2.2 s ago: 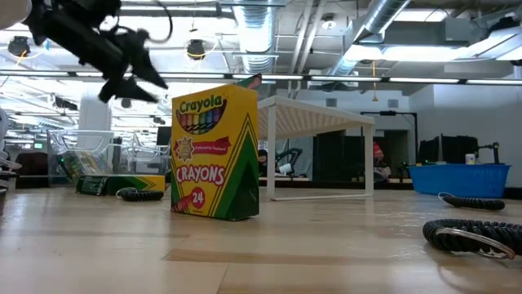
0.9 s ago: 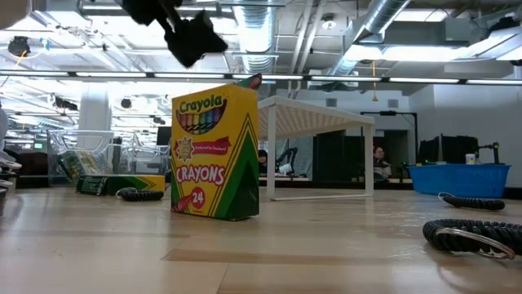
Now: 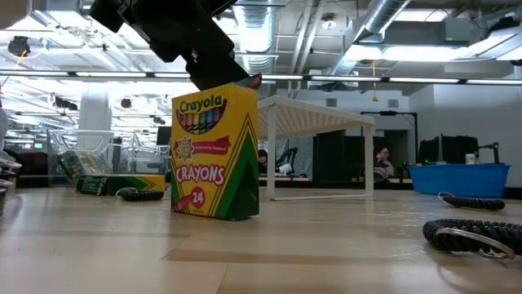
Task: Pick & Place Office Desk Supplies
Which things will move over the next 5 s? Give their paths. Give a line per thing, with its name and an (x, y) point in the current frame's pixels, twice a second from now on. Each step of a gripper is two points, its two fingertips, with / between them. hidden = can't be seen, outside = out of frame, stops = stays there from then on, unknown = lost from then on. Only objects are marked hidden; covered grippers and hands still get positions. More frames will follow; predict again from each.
yellow Crayola crayon box: (214, 152) (211, 151) (208, 150) (186, 157) (130, 203) (119, 212) stops
robot's left gripper: (246, 81)/(227, 49) (245, 98)/(228, 73) (249, 99)/(234, 74) (225, 81)/(210, 59) (207, 59)/(181, 28) (241, 53)/(220, 16) (219, 27)/outside (197, 10)/outside outside outside outside

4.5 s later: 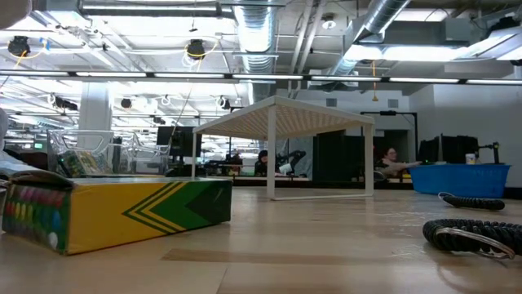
yellow Crayola crayon box: (119, 212) (119, 212) (119, 212) (119, 212) (113, 143) (106, 73) (159, 49) (213, 24) (195, 53) (160, 96) (138, 133)
robot's left gripper: outside outside (96, 134)/outside (79, 160)/outside (64, 182)/(36, 191) outside outside outside (185, 36)/(185, 36) (159, 77)/(159, 77) (144, 113)/(144, 113)

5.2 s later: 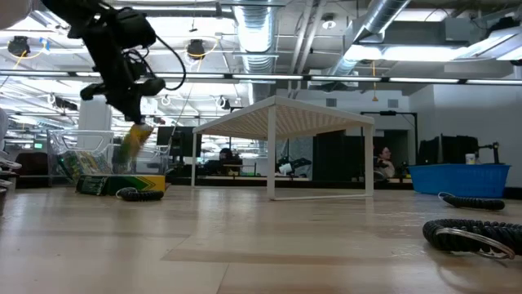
yellow Crayola crayon box: (132, 145) (126, 158) (126, 158) (118, 160) (102, 163) stops
robot's left gripper: (139, 121)/(139, 121) (145, 120)/(153, 119) (149, 127)/(155, 124) (129, 138)/(129, 138) (173, 97)/(173, 97) (163, 67)/(161, 60) (134, 94)/(140, 69) (137, 84)/(154, 52) (95, 120)/(120, 101) (106, 155)/(133, 153) (108, 163)/(138, 165)

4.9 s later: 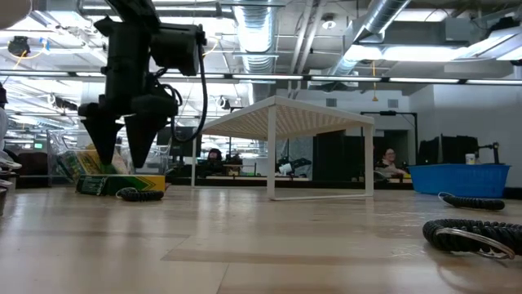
yellow Crayola crayon box: (121, 185) (121, 185) (121, 185) (121, 185) (121, 185) (122, 185) (122, 185) (129, 185) (144, 185) (147, 185) (148, 185)
robot's left gripper: (108, 162)/(137, 165) (101, 170)/(130, 168) (104, 172)/(133, 169) (101, 171)/(131, 169) (98, 171)/(127, 169) (97, 174)/(127, 172) (94, 175)/(123, 174) (83, 188)/(108, 192) (113, 180)/(140, 176) (114, 184)/(142, 181) (117, 183)/(145, 181)

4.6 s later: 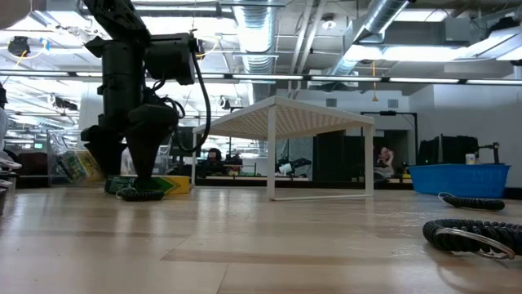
yellow Crayola crayon box: (148, 185) (148, 185) (148, 185) (149, 174) (151, 148) (152, 125) (152, 117) (152, 109) (135, 126) (122, 144) (109, 164)
robot's left gripper: (115, 184)/(143, 181) (117, 183)/(144, 181) (118, 183)/(142, 181) (118, 183)/(142, 181) (124, 164)/(151, 156) (129, 125)/(158, 107) (138, 112)/(164, 96) (131, 110)/(156, 107) (109, 124)/(133, 130) (111, 110)/(138, 114) (104, 118)/(130, 124)

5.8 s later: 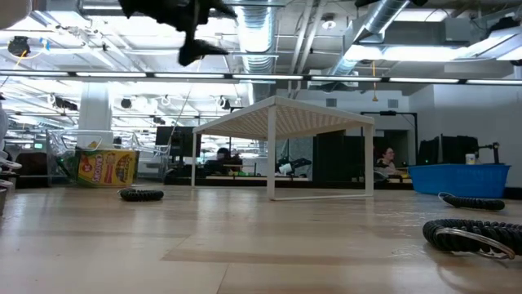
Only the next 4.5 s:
robot's left gripper: (228, 53)/(236, 19) (224, 73)/(233, 56) (227, 106)/(235, 102) (226, 114)/(232, 112) (227, 122)/(232, 122) (239, 114)/(239, 114) (274, 22)/(274, 22) outside outside outside
robot's right gripper: outside/(357, 6) outside/(355, 3) outside/(355, 2) outside/(355, 2) outside/(355, 3) outside/(355, 2) outside outside outside outside

